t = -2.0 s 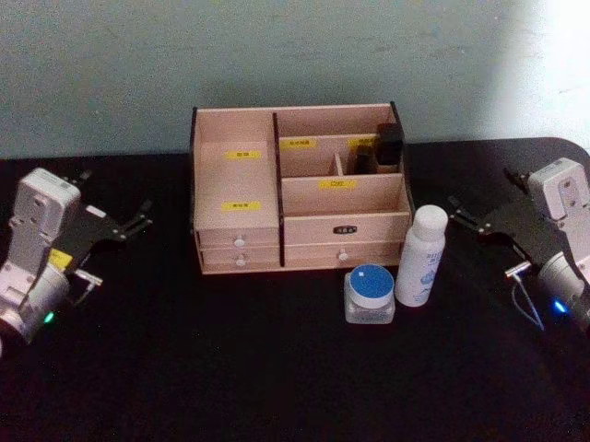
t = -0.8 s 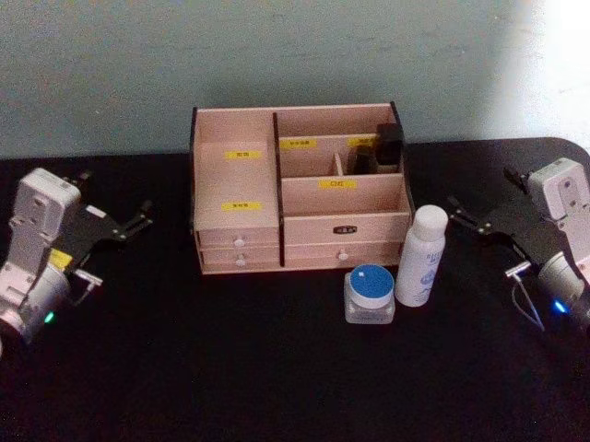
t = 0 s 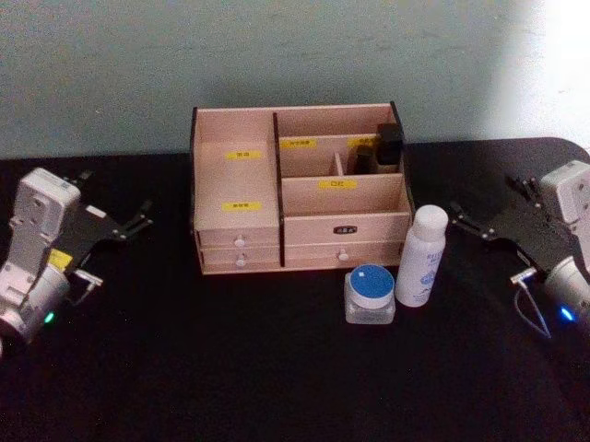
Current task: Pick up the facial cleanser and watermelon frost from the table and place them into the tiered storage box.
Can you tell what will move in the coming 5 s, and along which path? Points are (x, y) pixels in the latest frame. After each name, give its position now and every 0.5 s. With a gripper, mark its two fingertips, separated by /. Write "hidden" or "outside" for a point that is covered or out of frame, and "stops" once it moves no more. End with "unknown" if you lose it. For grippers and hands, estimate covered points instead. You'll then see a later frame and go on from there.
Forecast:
white cleanser bottle: (421, 257) (421, 257) (421, 257) (421, 257) (421, 257) (421, 257) (421, 257) (421, 257) (429, 241) (439, 221) (418, 180)
robot's right gripper: (456, 204)/(509, 175) (465, 244)/(518, 212) (437, 280)/(486, 247) (416, 268)/(464, 239) (401, 263)/(448, 233) (398, 256)/(445, 228) (399, 256)/(443, 229) (407, 250)/(435, 233) (411, 248)/(440, 231) (429, 221)/(458, 204) (405, 163)/(435, 145)

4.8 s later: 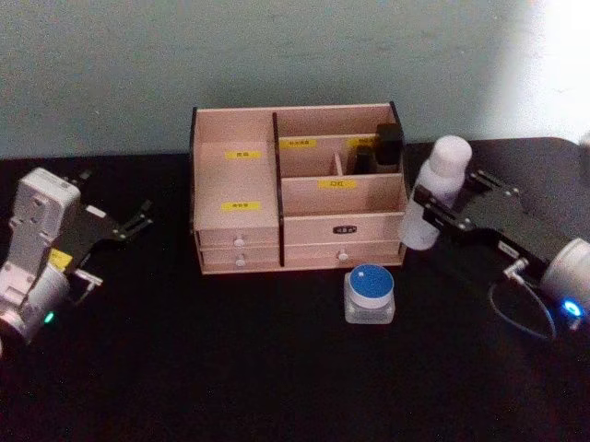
white cleanser bottle: (435, 193) (392, 159) (349, 126) (330, 116) (325, 118) (323, 134) (321, 147) (321, 152) stops
robot's right gripper: (421, 186)/(450, 167) (377, 136)/(405, 118) (331, 113)/(358, 97) (317, 108)/(343, 94) (312, 110)/(338, 95) (310, 127)/(336, 113) (308, 141)/(333, 127) (307, 146)/(332, 132) (303, 147)/(337, 128) (300, 150)/(342, 127) (314, 155)/(357, 128)

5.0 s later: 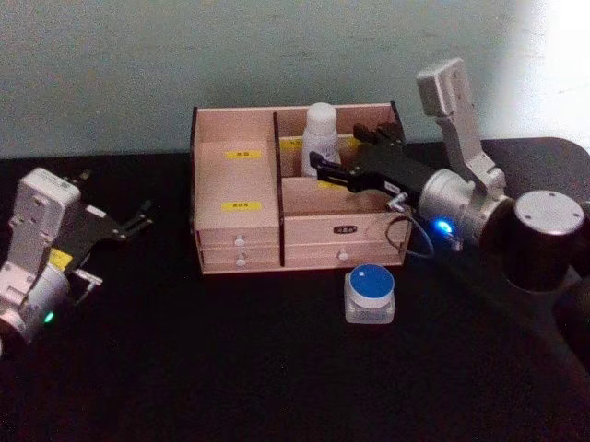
robot's right gripper: (314, 155)/(357, 128) (337, 209)/(376, 173) (353, 261)/(389, 222) (363, 293)/(397, 252) (369, 308)/(402, 267) (366, 311)/(400, 271) (360, 302)/(394, 264) (353, 297)/(387, 260) (353, 299)/(387, 261) (354, 298)/(385, 263) (357, 293)/(381, 266)

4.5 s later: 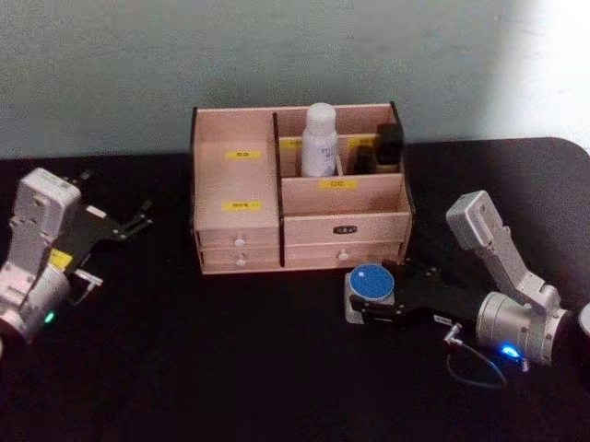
clear jar with blue lid: (370, 295) (366, 285) (363, 276) (360, 266) (328, 215) (290, 173) (258, 150) (243, 142) (240, 149) (240, 158) (239, 160)
robot's right gripper: (354, 298)/(385, 263) (357, 293)/(381, 266) (357, 290)/(381, 263) (346, 267)/(371, 237) (318, 210)/(344, 180) (273, 173)/(299, 143) (241, 149)/(267, 121) (224, 139)/(251, 115) (224, 147)/(251, 125) (224, 155)/(250, 133) (223, 155)/(251, 132)

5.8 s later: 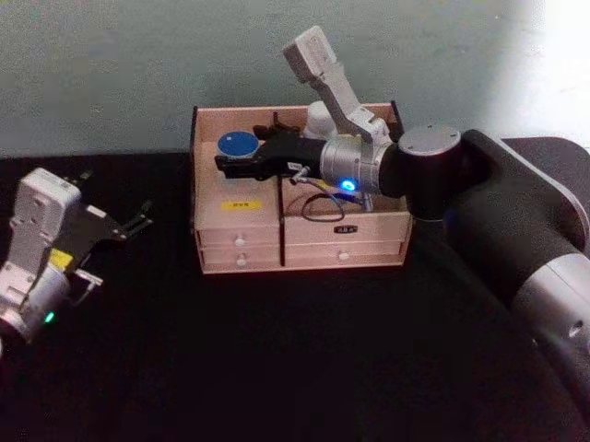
robot's right gripper: (219, 158)/(256, 129) (222, 132)/(260, 102) (246, 88)/(288, 57) (349, 63)/(398, 39) (431, 107)/(484, 91) (438, 159)/(491, 142) (447, 172)/(499, 157) stops

